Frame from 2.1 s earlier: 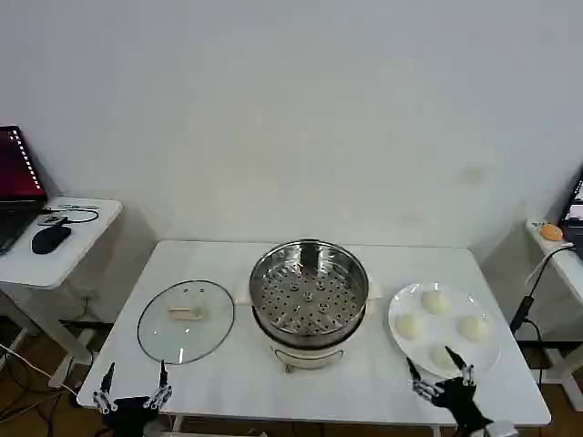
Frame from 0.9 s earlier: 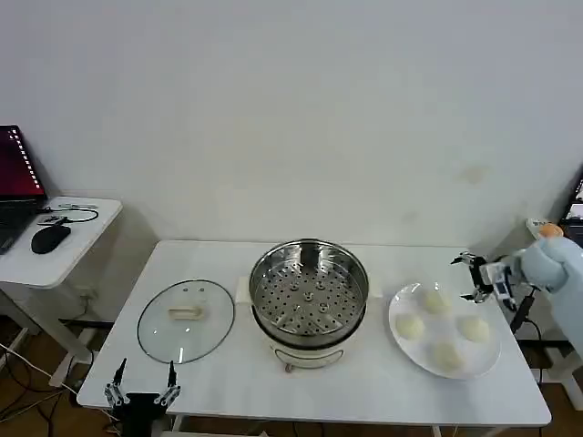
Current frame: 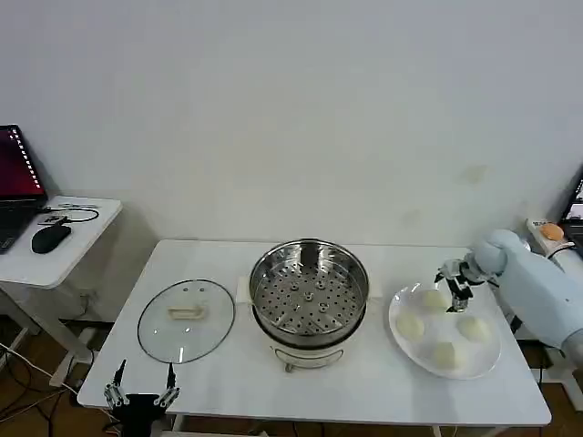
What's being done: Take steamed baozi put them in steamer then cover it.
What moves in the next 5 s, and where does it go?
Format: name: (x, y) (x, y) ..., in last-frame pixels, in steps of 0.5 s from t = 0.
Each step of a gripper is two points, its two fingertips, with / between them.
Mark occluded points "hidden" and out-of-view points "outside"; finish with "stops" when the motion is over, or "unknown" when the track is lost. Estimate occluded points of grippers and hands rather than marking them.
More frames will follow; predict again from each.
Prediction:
white baozi: (436, 301) (436, 301) (435, 295) (429, 257) (373, 217) (318, 246) (307, 259) (303, 264) stops
robot's left gripper: (133, 355)/(173, 357) (133, 354)/(173, 357) (133, 354)/(174, 357) (133, 356)/(173, 359) (125, 359)/(167, 360) (118, 358)/(160, 358) (111, 359)/(154, 358) (111, 358)/(153, 357) (116, 356)/(158, 356) (134, 344)/(175, 346) (148, 343)/(187, 349)
robot's right gripper: (442, 312)/(433, 287) (439, 313)/(432, 294) (438, 307)/(432, 288) (428, 263)/(421, 244) (369, 230)/(357, 211) (326, 258)/(307, 245) (315, 269)/(293, 262) (316, 270)/(290, 265) (322, 253)/(294, 243) (401, 242)/(378, 220) (441, 308)/(425, 280)

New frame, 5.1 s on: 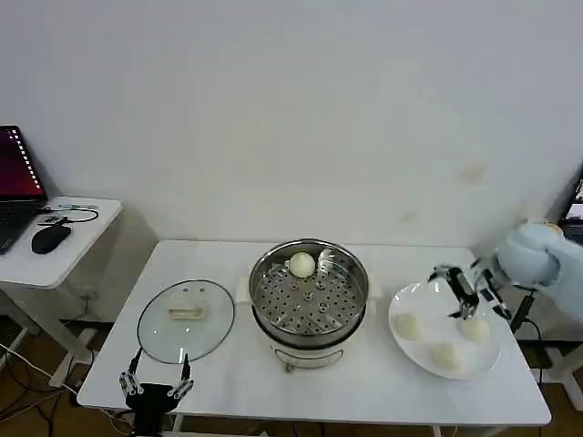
white baozi: (410, 326) (410, 326) (408, 325) (407, 323) (401, 298) (393, 258) (346, 258) (288, 269) (278, 283) (278, 286) (278, 289)
robot's left gripper: (149, 343)/(188, 349) (147, 347)/(186, 351) (144, 348)/(183, 353) (145, 348)/(184, 353) (145, 348)/(184, 352) (147, 344)/(186, 349) (139, 342)/(179, 346) (133, 340)/(173, 344) (133, 341)/(174, 344) (134, 341)/(174, 344) (139, 338)/(180, 342)
robot's right gripper: (443, 320)/(427, 292) (434, 341)/(421, 313) (413, 339)/(402, 312) (408, 337)/(400, 317) (415, 323)/(408, 303) (402, 268)/(395, 246) (325, 266)/(320, 242) (285, 284)/(282, 262) (276, 297)/(273, 275) (278, 306)/(272, 277) (297, 284)/(290, 255)

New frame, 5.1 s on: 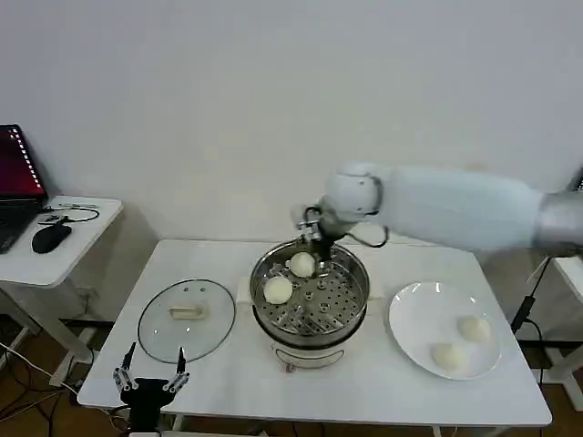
white baozi: (446, 356) (446, 356) (446, 356) (446, 356) (446, 356) (448, 356) (449, 354) (448, 344) (436, 292) (374, 252) (334, 273)
robot's left gripper: (141, 338)/(182, 342) (155, 344)/(194, 349) (168, 351)/(205, 357) (170, 355)/(206, 362) (168, 357)/(204, 364) (168, 356)/(204, 363) (167, 355)/(203, 362) (167, 354)/(204, 361) (162, 356)/(198, 362) (156, 356)/(193, 362) (148, 357)/(187, 360)
robot's right gripper: (312, 277)/(303, 248) (406, 294)/(392, 263) (469, 337)/(453, 306) (467, 374)/(454, 342) (453, 368)/(444, 336) (453, 370)/(445, 340) (450, 366)/(445, 343) (448, 358)/(444, 340) (440, 304)/(436, 286) (376, 253)/(370, 234) (326, 285)/(311, 267)

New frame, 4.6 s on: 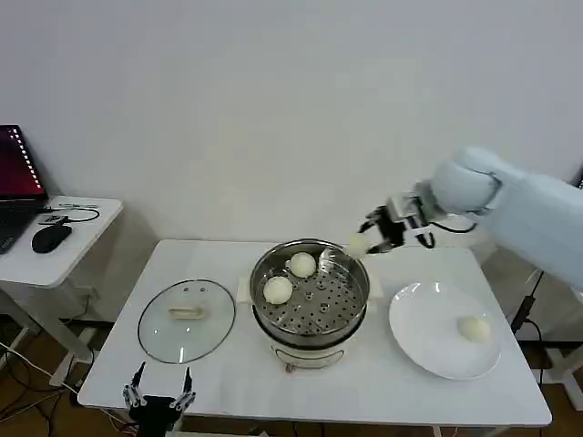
white baozi: (359, 245) (328, 280) (314, 305) (312, 317) stops
white baozi: (474, 329) (474, 329) (474, 329) (474, 329) (474, 329) (474, 329) (474, 329) (474, 329) (475, 329) (475, 328) (473, 317)
robot's left gripper: (154, 357)/(191, 362) (147, 357)/(186, 360) (147, 356)/(186, 359) (147, 356)/(185, 359) (151, 353)/(189, 357) (162, 343)/(199, 348) (172, 342)/(208, 349) (173, 345)/(208, 352) stops
robot's right gripper: (360, 256)/(353, 237) (326, 294)/(310, 277) (325, 317)/(306, 305) (329, 327)/(300, 313) (336, 296)/(310, 278) (412, 275)/(394, 248) (472, 312)/(461, 283) (488, 334)/(479, 306) (480, 343)/(473, 315) (477, 342)/(472, 321) (475, 331)/(470, 310)

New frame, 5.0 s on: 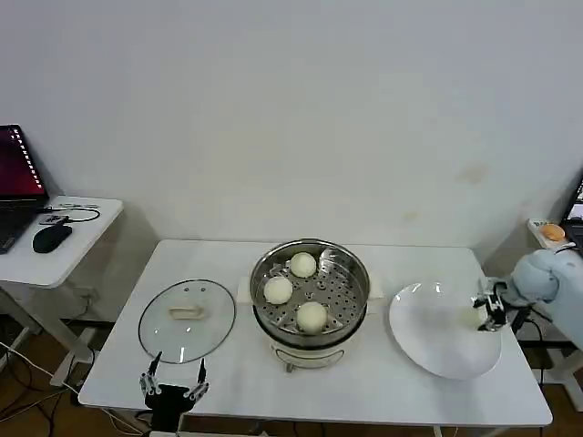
white baozi: (473, 317) (445, 264) (376, 254) (341, 270) (337, 282) stops
robot's left gripper: (169, 348)/(205, 354) (167, 344)/(204, 350) (163, 340)/(201, 345) (160, 337)/(198, 342) (158, 337)/(196, 342) (158, 338)/(196, 343) (159, 336)/(196, 341) (164, 337)/(201, 343) (158, 322)/(192, 332) (167, 301)/(187, 317) (172, 294)/(184, 312)
robot's right gripper: (475, 331)/(470, 310) (445, 279)/(441, 257) (376, 268)/(372, 245) (341, 284)/(339, 261) (336, 295)/(335, 273) (335, 298)/(334, 269) (333, 277)/(335, 247) (334, 239)/(352, 211) (404, 231)/(438, 218) (490, 297)/(530, 294) (507, 321)/(548, 321)

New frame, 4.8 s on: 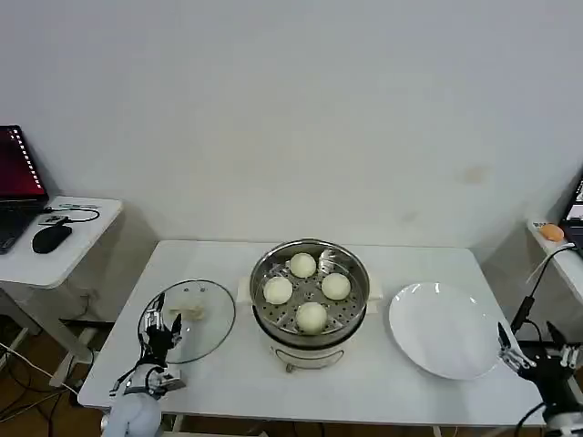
glass lid with cream handle: (186, 321) (187, 320) (187, 319) (188, 319) (184, 317) (196, 304) (212, 289) (229, 273) (277, 273) (302, 280) (309, 285)
robot's left gripper: (170, 294)/(185, 312) (174, 287)/(185, 305) (184, 295)/(184, 295) (186, 296)/(186, 296) (187, 296)/(187, 296) (158, 283)/(158, 283) (154, 257)/(154, 257) (220, 246)/(220, 246) (276, 242)/(276, 242) (304, 249)/(304, 249) (311, 253)/(311, 253)
robot's right gripper: (502, 316)/(543, 315) (508, 328)/(549, 328) (505, 334)/(545, 335) (500, 335)/(540, 336) (493, 335)/(532, 335) (478, 334)/(516, 332) (467, 336)/(504, 332) (456, 339)/(491, 335) (447, 343)/(482, 338) (442, 346)/(476, 341) (440, 347)/(474, 342)

